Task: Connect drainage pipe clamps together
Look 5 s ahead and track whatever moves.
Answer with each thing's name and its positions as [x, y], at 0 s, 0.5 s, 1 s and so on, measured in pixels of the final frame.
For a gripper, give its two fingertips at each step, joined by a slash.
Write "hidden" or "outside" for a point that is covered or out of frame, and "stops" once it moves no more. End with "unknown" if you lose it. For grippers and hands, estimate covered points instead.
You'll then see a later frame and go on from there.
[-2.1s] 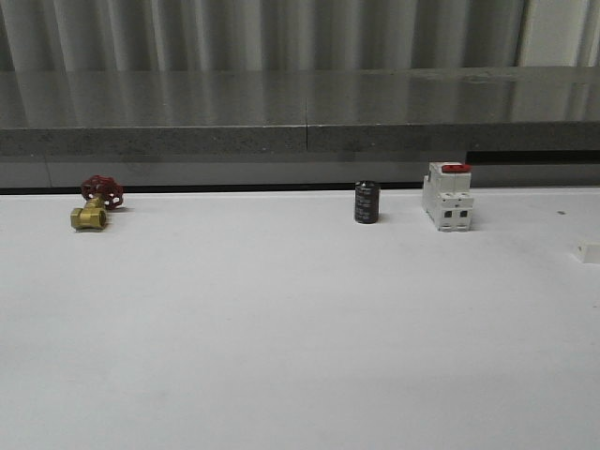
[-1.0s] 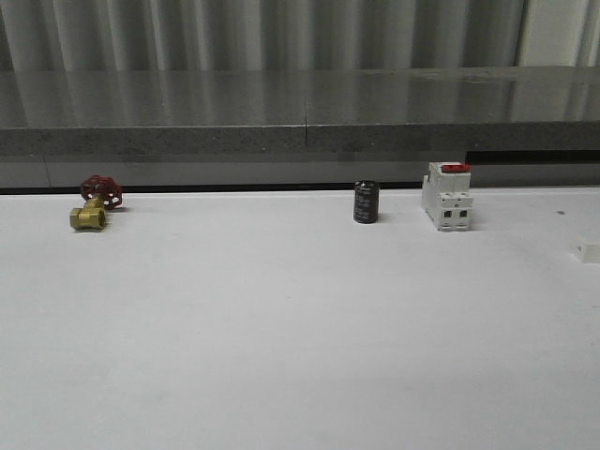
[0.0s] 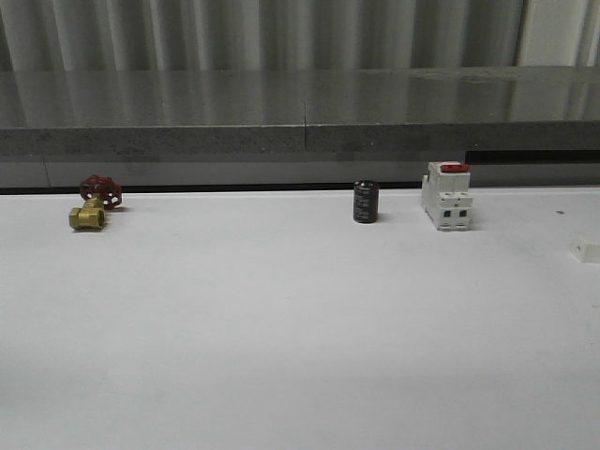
white half-ring pipe clamp: hidden hidden hidden hidden hidden [122, 202] [173, 241] [209, 286] [210, 299] stops
robot's left gripper: outside outside outside outside outside [10, 210]/[26, 209] [156, 251]/[173, 250] [174, 302]/[191, 301] [151, 293]/[217, 291] [13, 99]/[84, 98] outside

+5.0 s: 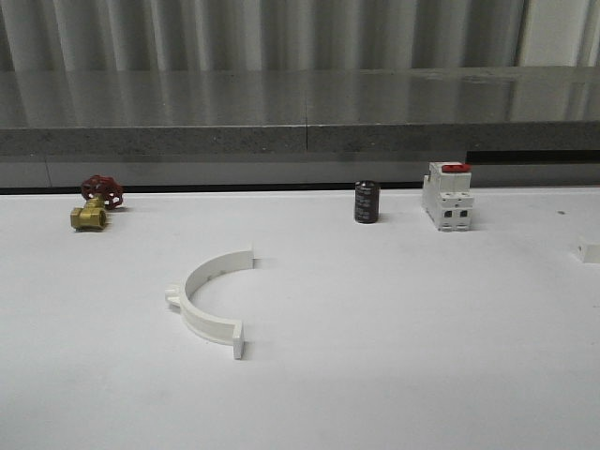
white half-ring pipe clamp: [591, 251] [591, 251] [591, 251] [591, 251] [591, 251] [591, 251] [591, 251] [588, 253] [560, 244] [485, 227] [361, 254]
robot's right gripper: outside outside outside outside outside outside outside outside outside [499, 226]/[523, 230] [381, 252]/[406, 256]

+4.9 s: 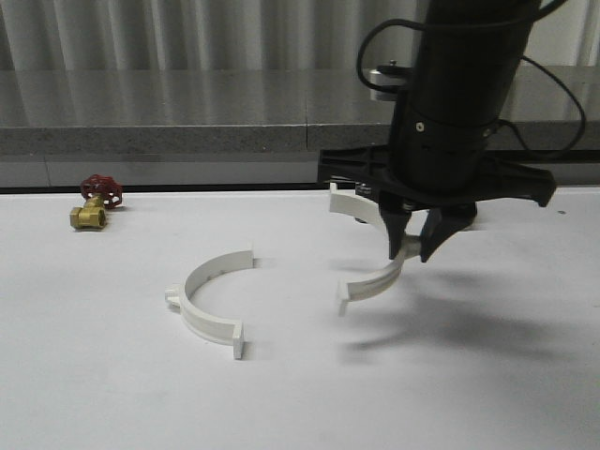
white half-ring pipe clamp: [375, 247] [307, 279] [292, 298] [285, 298] stops
robot's right gripper: [399, 253]/[424, 256] [326, 279]/[349, 282] [311, 299]/[334, 301] [304, 299]/[327, 302] [289, 298]/[338, 305] [350, 169]/[400, 170] outside outside stops

